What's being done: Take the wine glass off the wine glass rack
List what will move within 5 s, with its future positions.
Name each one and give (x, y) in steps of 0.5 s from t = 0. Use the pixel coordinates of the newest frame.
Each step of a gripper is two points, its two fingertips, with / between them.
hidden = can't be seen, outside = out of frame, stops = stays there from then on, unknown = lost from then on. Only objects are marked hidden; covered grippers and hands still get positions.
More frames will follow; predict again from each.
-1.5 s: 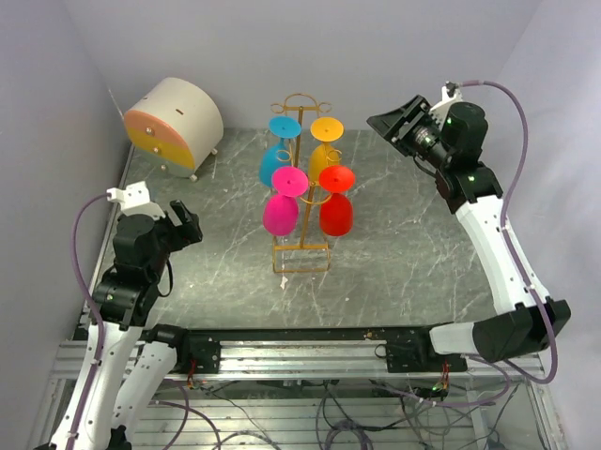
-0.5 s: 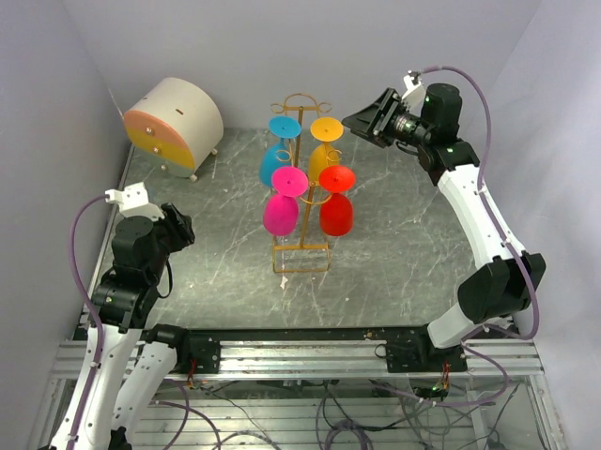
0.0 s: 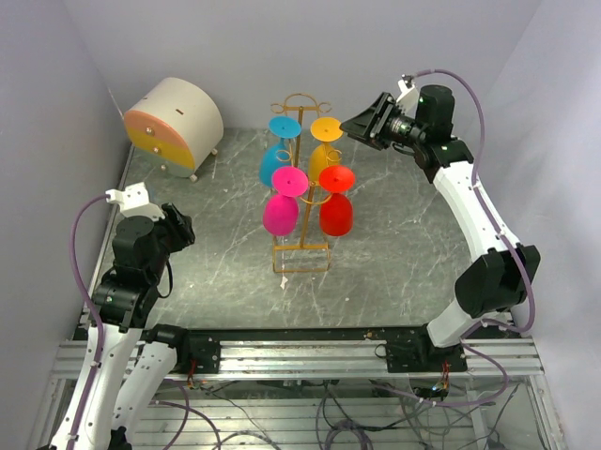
yellow plastic wine glass: (325, 155) (327, 151) (330, 146) (333, 142) (338, 140) (347, 135) (372, 134) (374, 138) (366, 122) (284, 107) (284, 151)
robot's left gripper: (169, 222)/(188, 217) (169, 222)/(188, 217) (169, 222)/(188, 217) (169, 222)/(188, 217) (169, 222)/(188, 217) (169, 222)/(188, 217) (168, 223)/(192, 217) (202, 213)/(224, 208) (193, 219)/(209, 220) (188, 236)/(205, 233) (186, 229)/(193, 217)
robot's right gripper: (342, 127)/(349, 133) (339, 126)/(344, 131) (337, 128)/(339, 130) (339, 122)/(339, 123) (341, 125)/(341, 126) (354, 118)/(354, 119) (381, 120)/(382, 120) (376, 163)/(377, 162) (376, 158)/(377, 156) (272, 126)/(273, 124) (274, 201)/(275, 199)

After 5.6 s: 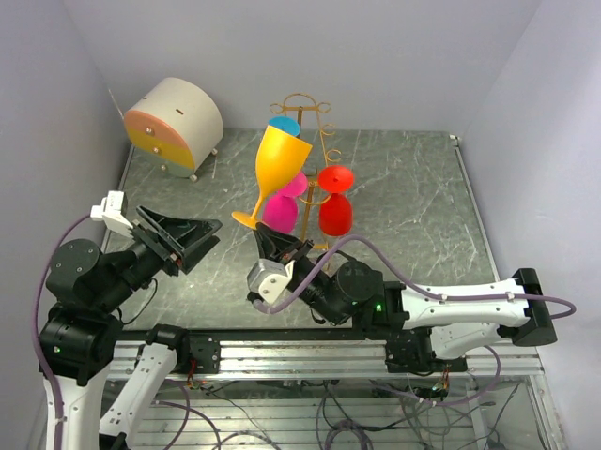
yellow plastic wine glass: (277, 167) (263, 179) (255, 188) (259, 208) (259, 211) (258, 211) (263, 202) (267, 193) (274, 184) (290, 158) (391, 82)
robot's left gripper: (216, 236)/(218, 220) (223, 240)/(224, 223) (229, 236)/(229, 230) (231, 235)/(231, 235) (221, 227)/(221, 227) (217, 226)/(217, 226) (221, 215)/(221, 215) (223, 203)/(223, 203) (226, 196)/(226, 196) (218, 196)/(227, 192) (193, 199)/(205, 195)
robot's right gripper: (254, 225)/(255, 224) (243, 238)/(244, 236) (238, 248)/(239, 247) (258, 257)/(268, 242) (308, 234)/(332, 216) (340, 125)/(351, 121) (306, 153)/(316, 144) (299, 170)/(310, 157) (286, 174)/(294, 164) (305, 150)/(306, 149) (408, 75)/(411, 76)

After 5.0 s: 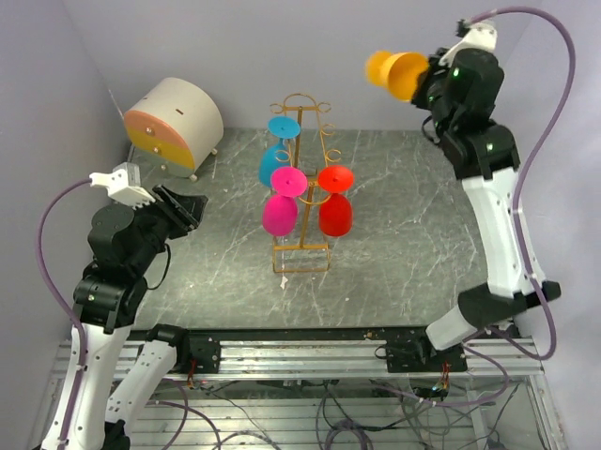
yellow plastic wine glass: (401, 75) (406, 139) (398, 185) (398, 194) stops
red plastic wine glass: (335, 203) (335, 203) (335, 203) (335, 203) (335, 203) (335, 203) (335, 203) (336, 202) (345, 194) (352, 187) (353, 186)
robot's left gripper: (191, 201)/(204, 196) (191, 219)/(204, 215) (191, 226)/(203, 222) stops
robot's right gripper: (420, 76)/(422, 77) (423, 164)/(425, 165) (416, 191)/(417, 191) (414, 191)/(418, 192) (405, 165)/(416, 169) (363, 155)/(372, 160) (341, 167)/(349, 170) (341, 175)/(347, 178) (348, 175)/(350, 175) (351, 172)/(352, 172) (356, 167)/(357, 168)

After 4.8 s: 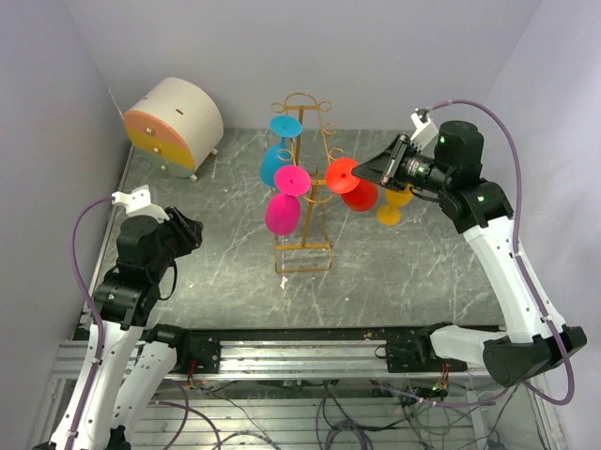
red plastic wine glass: (353, 187) (353, 185) (358, 187) (374, 170) (354, 134) (310, 130) (280, 153) (263, 177) (261, 187) (261, 195) (267, 205)
robot's left gripper: (187, 227)/(200, 223) (187, 227)/(200, 223) (187, 227)/(200, 223) (187, 227)/(200, 223) (197, 219)/(216, 211) (204, 205)/(216, 195) (230, 224)/(228, 204) (238, 228)/(233, 213) (241, 225)/(240, 221) (241, 222)/(241, 222) (228, 220)/(228, 220)
robot's right gripper: (354, 170)/(355, 170) (355, 167)/(355, 168) (360, 171)/(361, 172) (373, 159)/(374, 160) (359, 139)/(360, 138) (297, 167)/(298, 165) (256, 224)/(257, 222) (250, 235)/(251, 233) (249, 239)/(249, 237) (278, 247)/(286, 236) (332, 183)/(347, 174)

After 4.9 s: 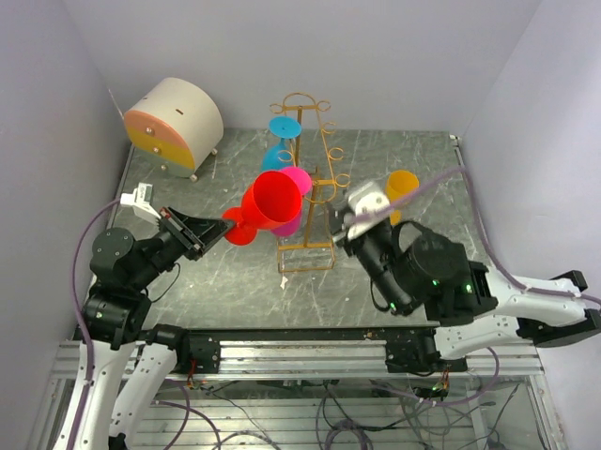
red plastic wine glass: (268, 203) (262, 214) (265, 209) (266, 205) (320, 137) (410, 109) (448, 153) (432, 184) (429, 189) (428, 187) (428, 184)
robot's left gripper: (232, 220)/(232, 220) (215, 222)/(215, 222) (219, 218)/(219, 218) (220, 213)/(220, 213) (214, 210)/(220, 207) (202, 213)/(208, 210) (201, 226)/(207, 223) (202, 235)/(208, 233) (202, 235)/(207, 233) (202, 235)/(207, 233) (215, 221)/(223, 218)
robot's right gripper: (328, 198)/(343, 189) (340, 122)/(342, 122) (295, 179)/(307, 164) (287, 193)/(292, 185) (310, 153)/(311, 152) (464, 80)/(466, 81) (460, 159)/(461, 160) (449, 191)/(450, 192) (446, 198)/(447, 199) (447, 185)/(456, 192) (429, 157)/(438, 163)

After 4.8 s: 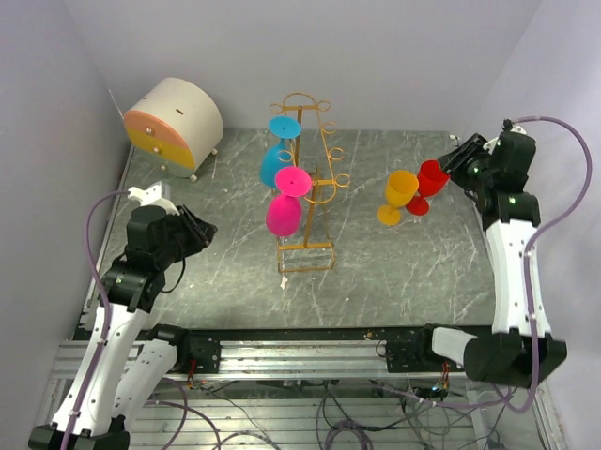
pink plastic wine glass: (287, 203) (287, 203) (287, 203) (287, 203) (287, 203) (288, 204) (290, 204) (284, 198) (276, 195) (262, 192) (265, 174)
robot's left gripper: (209, 230)/(215, 227) (235, 184)/(242, 178) (262, 168)/(267, 162) (271, 174)/(276, 169) (272, 179)/(277, 174) (275, 181)/(281, 176) (281, 178)/(281, 177) (280, 174)/(280, 174) (273, 171)/(273, 171) (259, 171)/(259, 171) (240, 154)/(240, 154)
robot's right gripper: (440, 159)/(450, 166) (412, 171)/(420, 174) (407, 177)/(414, 179) (405, 180)/(413, 182) (405, 181)/(413, 183) (405, 181)/(413, 183) (406, 181)/(413, 183) (406, 181)/(413, 182) (406, 180)/(414, 182) (406, 180)/(413, 182) (400, 170)/(404, 171)

